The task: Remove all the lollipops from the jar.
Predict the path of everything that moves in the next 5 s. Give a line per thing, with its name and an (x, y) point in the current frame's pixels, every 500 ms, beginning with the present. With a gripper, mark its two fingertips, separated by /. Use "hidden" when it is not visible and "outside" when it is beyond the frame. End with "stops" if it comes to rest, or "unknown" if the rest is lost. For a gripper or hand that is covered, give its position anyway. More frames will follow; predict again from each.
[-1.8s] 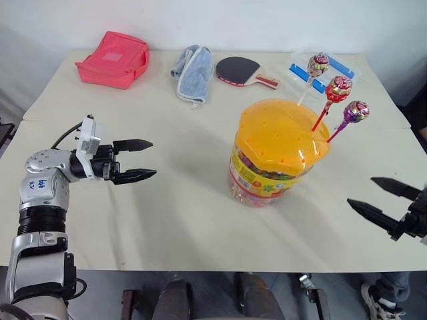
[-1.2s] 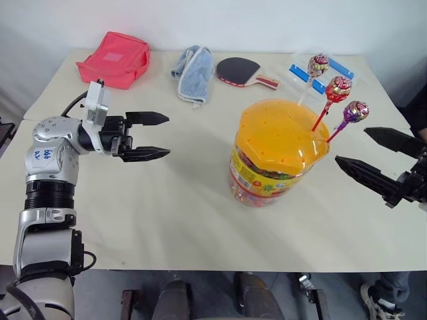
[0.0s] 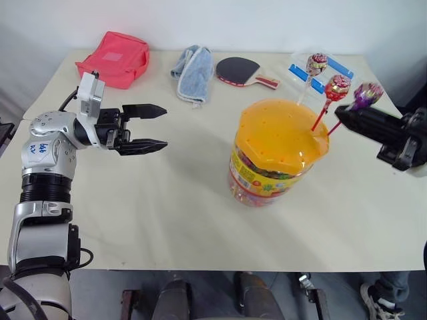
purple lollipop: (359, 104) (370, 126) (376, 168) (374, 191) (366, 185) (354, 189) (349, 196) stops
red lollipop: (334, 97) (337, 98) (335, 97) (337, 98) (336, 98) (333, 97) (332, 100) (338, 105) (339, 106) (339, 106) (349, 94)
lollipop with white stick: (315, 73) (315, 73) (315, 73) (315, 73) (315, 73) (315, 73) (318, 75) (325, 79) stops
left gripper: (167, 111)/(168, 143) (169, 106)/(169, 140) (171, 100)/(169, 137) (172, 92)/(168, 131) (171, 87)/(167, 127) (174, 87)/(169, 127) (173, 87)/(169, 128) (169, 92)/(165, 134) (170, 93)/(166, 133) (173, 89)/(170, 129) (175, 88)/(171, 128)
right gripper: (339, 107)/(335, 111) (355, 132)/(351, 135) (365, 172)/(362, 174) (368, 194)/(365, 196) (377, 202)/(358, 205) (389, 165)/(358, 177) (353, 111)/(328, 135) (335, 95)/(313, 125) (338, 112)/(316, 143) (322, 116)/(307, 137) (322, 99)/(315, 108)

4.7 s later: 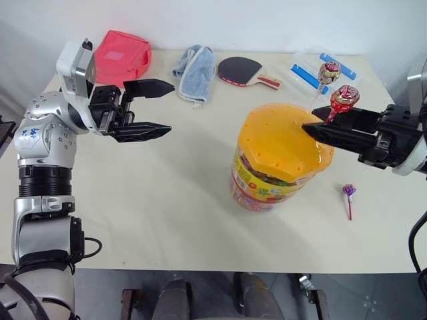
red lollipop: (340, 106) (356, 86) hidden (398, 172) (379, 168) (365, 155) stops
lollipop with white stick: (326, 81) (327, 79) (331, 81) (317, 79) (316, 79) (312, 77) (314, 73) (317, 69) hidden hidden (414, 186)
left gripper: (175, 88)/(171, 128) (175, 87)/(171, 127) (175, 89)/(172, 127) (175, 99)/(171, 139) (173, 105)/(169, 146) (174, 105)/(169, 145) (171, 104)/(167, 143) (167, 103)/(165, 140) (174, 102)/(171, 138) (184, 100)/(181, 135) (184, 110)/(185, 141)
right gripper: (312, 111)/(302, 126) (328, 90)/(324, 95) outside (391, 175)/(386, 177) (397, 176)/(380, 181) (393, 152)/(365, 162) (348, 119)/(331, 126) (303, 85)/(297, 90) (341, 98)/(338, 102) (416, 151)/(413, 153) (401, 187)/(399, 190)

